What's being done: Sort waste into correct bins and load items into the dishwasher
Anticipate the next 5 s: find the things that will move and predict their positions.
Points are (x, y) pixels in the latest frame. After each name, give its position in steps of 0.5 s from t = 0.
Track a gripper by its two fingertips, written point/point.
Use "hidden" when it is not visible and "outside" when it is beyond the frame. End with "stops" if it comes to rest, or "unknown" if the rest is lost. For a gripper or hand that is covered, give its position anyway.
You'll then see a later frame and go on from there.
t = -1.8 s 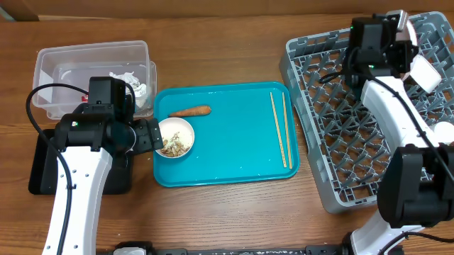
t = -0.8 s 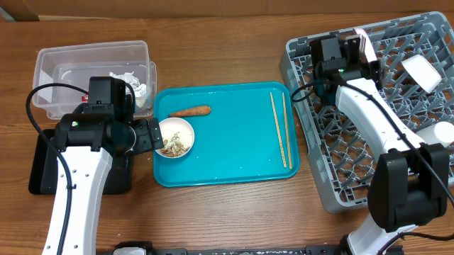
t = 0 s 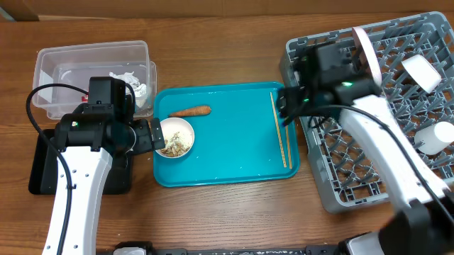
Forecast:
wooden chopstick: (278, 130) (278, 130) (278, 130) (276, 130) (275, 130) (289, 115) (307, 109) (320, 116) hidden hidden hidden
robot's right gripper: (275, 109)/(301, 106) (263, 128)/(286, 126) (264, 137)/(286, 137) (271, 144)/(282, 144) (276, 145)/(276, 145) (287, 136)/(287, 136) (329, 123)/(329, 123) (329, 134)/(332, 133) (320, 133)/(333, 129) (266, 122)/(280, 116) (270, 133)/(280, 131)

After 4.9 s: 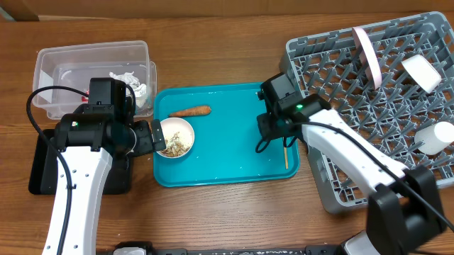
wooden chopstick: (284, 131) (284, 131) (279, 131) (298, 119) (316, 107) (319, 111) (317, 116) (318, 118) (314, 121) hidden hidden
robot's left gripper: (123, 152)/(161, 140) (123, 152)/(161, 140) (123, 152)/(161, 141) (123, 152)/(161, 141) (123, 152)/(161, 140) (123, 150)/(161, 139) (123, 150)/(161, 139) (123, 151)/(161, 139) (123, 151)/(161, 140) (123, 151)/(161, 140) (138, 138)/(173, 129)
robot's right gripper: (267, 130)/(277, 127) (272, 137)/(289, 135) (277, 139)/(284, 138) (281, 142)/(281, 142) (304, 111)/(304, 111) (325, 122)/(325, 122) (321, 124)/(322, 124) (322, 126)/(323, 126) (317, 128)/(329, 125) (309, 110)/(327, 107) (282, 116)/(300, 113)

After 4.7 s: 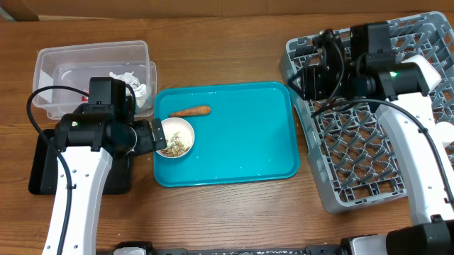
small pink bowl: (175, 137) (175, 137) (175, 137) (178, 137) (171, 139) (159, 141) (133, 140) (118, 146) (120, 146) (122, 141) (121, 138)
rice and peanut shell scraps: (174, 145) (174, 145) (174, 145) (177, 145) (170, 147) (157, 149) (133, 148) (117, 153) (114, 159) (113, 162) (112, 164)
robot's left gripper: (126, 150)/(163, 138) (157, 133)/(191, 128) (183, 135)/(211, 134) (196, 138)/(202, 138) (191, 142)/(191, 142) (183, 143)/(183, 143) (150, 137)/(150, 137) (133, 137)/(133, 136) (126, 136)/(127, 136) (126, 130)/(126, 130) (125, 130)/(125, 129)
robot's right gripper: (288, 84)/(305, 80) (290, 130)/(309, 128) stops

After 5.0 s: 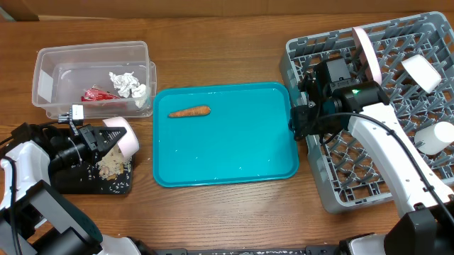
small pink bowl: (121, 138) (106, 140) (98, 141) (96, 139) (97, 138) (100, 139) (104, 140) (165, 118) hidden (230, 123) (229, 124)
robot's left gripper: (125, 130)/(125, 129) (103, 131)/(103, 131) (97, 130)/(97, 130) (94, 128)/(94, 128) (94, 127)/(94, 127) (95, 128)/(95, 128) (101, 129)/(101, 129) (179, 116)/(179, 116) (243, 133)/(243, 133) (221, 122)/(245, 132) (135, 110)/(171, 102)
robot's right gripper: (291, 128)/(310, 126) (291, 128)/(310, 126) (291, 129)/(310, 126) (291, 129)/(310, 127) (292, 130)/(311, 128) (292, 131)/(311, 128) (292, 131)/(311, 129) (292, 131)/(311, 129) (300, 130)/(320, 128) (290, 127)/(324, 125) (254, 112)/(283, 107)

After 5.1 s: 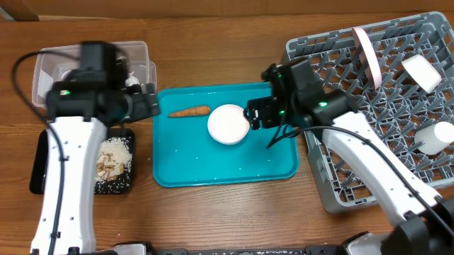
small pink bowl: (228, 124) (233, 123) (259, 113) (363, 77) (393, 74) (387, 86) (398, 93) (407, 98) (400, 105) (399, 109) (395, 109)
robot's left gripper: (121, 117)/(156, 105) (110, 122)/(143, 106) stops
robot's right gripper: (246, 115)/(274, 109) (250, 132)/(259, 132) (282, 113)/(282, 113) (398, 82)/(398, 82) (399, 94)/(399, 94) (395, 104)/(395, 104) (400, 111)/(400, 111) (416, 116)/(416, 116) (399, 124)/(399, 124) (407, 130)/(407, 130) (411, 114)/(411, 114)

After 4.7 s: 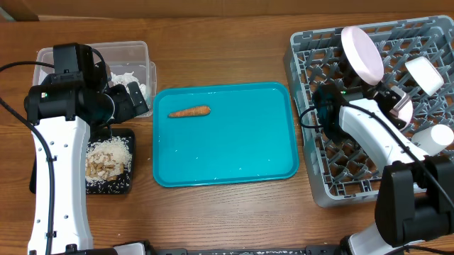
small pink bowl: (399, 110) (393, 109) (386, 107) (379, 111) (372, 119) (367, 123) hidden hidden (366, 127) stops
carrot: (190, 111) (190, 111) (190, 111) (190, 111) (190, 111) (190, 111) (190, 111) (189, 112) (186, 116) (175, 128) (167, 133)
robot's left gripper: (109, 121)/(144, 104) (109, 121)/(144, 104) (109, 121)/(144, 104) (110, 121)/(145, 103) (111, 120)/(146, 103) (128, 115)/(164, 101) (186, 119)/(213, 98) (192, 127)/(209, 101) (195, 126)/(198, 121) (183, 146)/(187, 142) (157, 142)/(162, 138)
robot's right gripper: (406, 125)/(406, 125) (412, 111)/(412, 111) (400, 121)/(400, 121) (361, 120)/(390, 130) (313, 109)/(351, 117) (261, 115)/(293, 111) (300, 110)/(336, 113) (312, 113)/(348, 119) stops

